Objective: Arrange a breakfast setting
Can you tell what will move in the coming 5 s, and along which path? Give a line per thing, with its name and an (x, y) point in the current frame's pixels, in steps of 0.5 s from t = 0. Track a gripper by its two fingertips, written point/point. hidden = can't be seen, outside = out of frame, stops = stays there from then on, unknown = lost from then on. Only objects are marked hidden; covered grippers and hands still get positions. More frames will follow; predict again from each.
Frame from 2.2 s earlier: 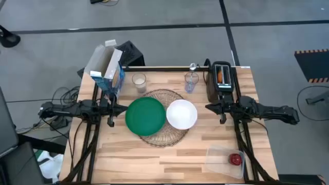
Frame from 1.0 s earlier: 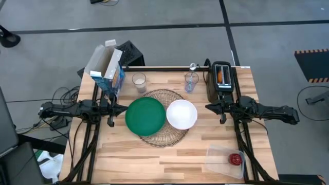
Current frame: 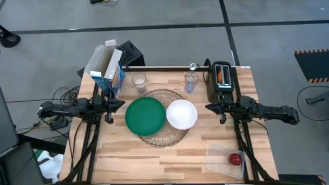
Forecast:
blue cereal box: (107, 72) (107, 72) (107, 72) (107, 72) (107, 72) (106, 72) (106, 72) (105, 69) (106, 62) (118, 59) (130, 56)
robot's left gripper: (125, 102)/(125, 102) (129, 95)/(129, 95) (115, 63)/(119, 66) (103, 58)/(112, 62) (105, 67)/(113, 71) (107, 71)/(113, 75) (106, 72)/(108, 74) (105, 72)/(105, 72) (103, 60)/(103, 60) (104, 51)/(104, 51) (119, 53)/(119, 53)

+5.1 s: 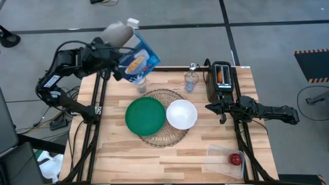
blue cereal box: (133, 55) (148, 64) (164, 74) (171, 77) (174, 76) (178, 78) (183, 81) (187, 83) (188, 81) stops
robot's left gripper: (123, 55)/(123, 55) (140, 66)/(140, 66) (153, 74)/(153, 74) (159, 77)/(159, 77) (161, 77)/(161, 77) (165, 79)/(165, 79) (167, 78)/(167, 78) (173, 81)/(173, 81) (174, 80)/(174, 80) (174, 82)/(174, 82) (175, 86)/(175, 86)
robot's right gripper: (205, 107)/(205, 106) (205, 107)/(205, 106) (206, 104)/(206, 103) (207, 104)/(207, 100) (205, 108)/(205, 96) (204, 99)/(206, 89) (203, 98)/(206, 88) (206, 103)/(206, 90) (205, 107)/(205, 93) (203, 96)/(205, 83) (205, 98)/(206, 85)

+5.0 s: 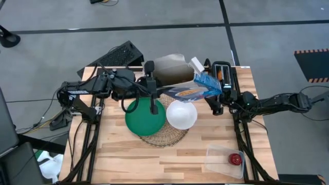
blue cereal box: (186, 80) (183, 81) (182, 81) (182, 80) (182, 80) (178, 82) (176, 82) (173, 89) (174, 93) stops
robot's left gripper: (175, 86)/(175, 86) (174, 84)/(174, 84) (172, 84)/(172, 84) (172, 81)/(172, 81) (172, 85)/(172, 85) (172, 86)/(172, 86) (170, 88)/(170, 88) (166, 91)/(166, 91) (169, 95)/(169, 95) stops
robot's right gripper: (205, 98)/(206, 85) (200, 98)/(201, 85) (200, 97)/(201, 84) (200, 96)/(201, 83) (199, 94)/(201, 81) (197, 94)/(200, 81) (198, 95)/(201, 81) (191, 105)/(192, 92) (190, 111)/(191, 99) (193, 111)/(194, 99) (200, 110)/(201, 98)

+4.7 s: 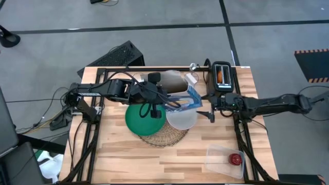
blue cereal box: (177, 93) (177, 94) (176, 94) (175, 94) (179, 87) (180, 86) (179, 84) (180, 83) (180, 82) stops
robot's left gripper: (170, 94)/(170, 94) (171, 93)/(171, 93) (171, 94)/(171, 94) (172, 92)/(172, 92) (171, 86)/(171, 86) (168, 83)/(168, 83) (167, 81)/(167, 81) (170, 79)/(170, 79) (169, 75)/(169, 75) (171, 78)/(171, 78) (173, 80)/(173, 80)
robot's right gripper: (196, 111)/(197, 98) (201, 110)/(202, 98) (201, 112)/(201, 100) (200, 115)/(200, 103) (195, 114)/(195, 101) (194, 111)/(194, 95) (194, 110)/(193, 95) (196, 112)/(193, 96) (195, 113)/(191, 98) (194, 102)/(193, 88) (191, 100)/(192, 86)

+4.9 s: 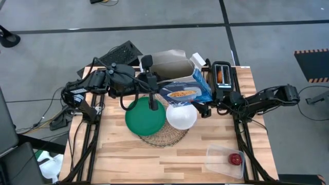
blue cereal box: (181, 80) (182, 81) (184, 81) (192, 85) (199, 91) (207, 96) (214, 102) (215, 104) (214, 105) (213, 107) (212, 108)
robot's left gripper: (173, 80)/(173, 80) (173, 81)/(173, 81) (169, 77)/(170, 84) (157, 75)/(159, 85) (148, 85)/(150, 94) (149, 100)/(151, 108) (148, 106)/(149, 113) (154, 113)/(156, 120) (156, 117)/(157, 124) stops
robot's right gripper: (191, 101)/(192, 86) (192, 101)/(192, 89) (196, 100)/(197, 88) (207, 100)/(207, 89) (222, 101)/(221, 90) (229, 104)/(227, 94) (231, 110)/(228, 101) (232, 112)/(230, 104) stops

